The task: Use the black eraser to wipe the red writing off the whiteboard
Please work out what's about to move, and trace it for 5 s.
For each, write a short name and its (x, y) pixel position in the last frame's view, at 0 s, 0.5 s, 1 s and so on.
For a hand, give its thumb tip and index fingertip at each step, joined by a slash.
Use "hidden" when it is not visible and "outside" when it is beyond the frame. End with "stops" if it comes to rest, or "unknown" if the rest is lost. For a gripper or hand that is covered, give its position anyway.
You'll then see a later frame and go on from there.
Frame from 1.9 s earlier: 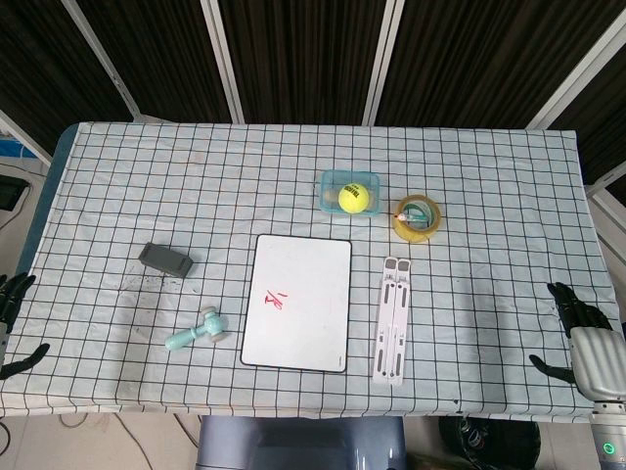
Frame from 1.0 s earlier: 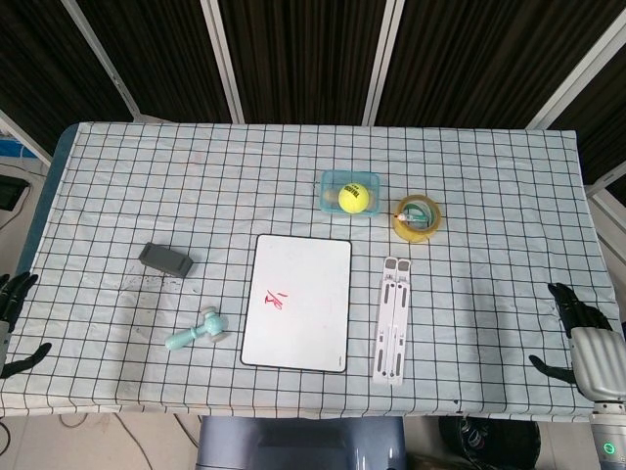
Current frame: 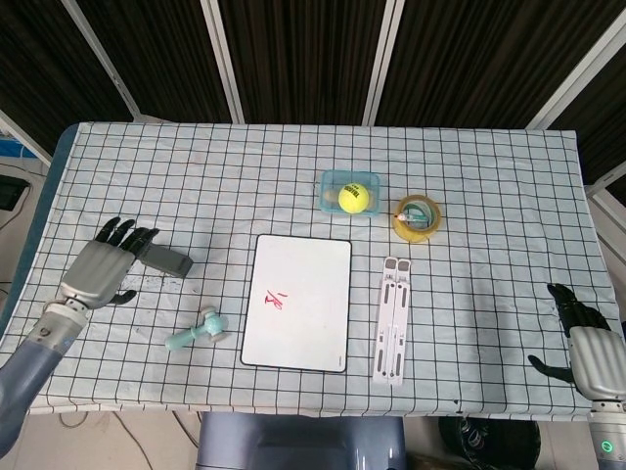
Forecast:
black eraser: (165, 260) (165, 260) (165, 260) (165, 260) (165, 260) (165, 260) (165, 260) (165, 260) (174, 259) (198, 257) (248, 266)
left robot hand: (135, 293)/(158, 230) (150, 269)/(168, 230) (155, 270)/(171, 234) (158, 271)/(173, 236) (160, 273)/(176, 240) (161, 274)/(178, 243) (162, 273)/(179, 244) (162, 273)/(179, 244) (170, 272)/(186, 241) (193, 269)/(210, 238) (241, 279)/(261, 248)

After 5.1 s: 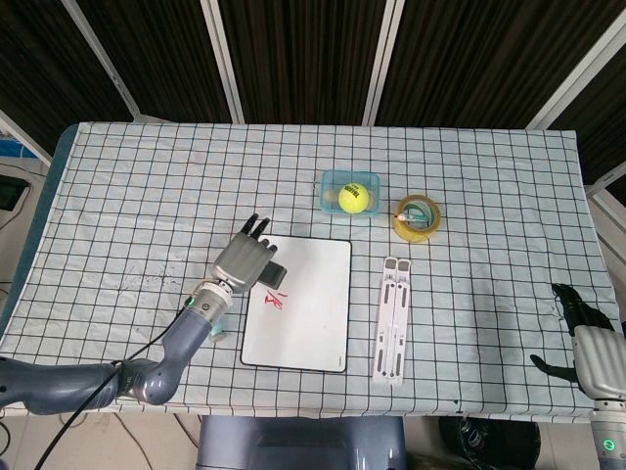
black eraser: (261, 269) (276, 279) (279, 287) (278, 297) (275, 305) (279, 295) (280, 274) (260, 259) (194, 249) (169, 251) (177, 256)
left robot hand: (254, 282)/(275, 251) (269, 291)/(292, 260) (272, 299)/(297, 269) (270, 308)/(297, 280) (267, 317)/(295, 289) (272, 307)/(300, 278) (274, 286)/(299, 257) (255, 272)/(277, 240) (190, 264)/(206, 229) (167, 266)/(180, 231) (175, 273)/(191, 233)

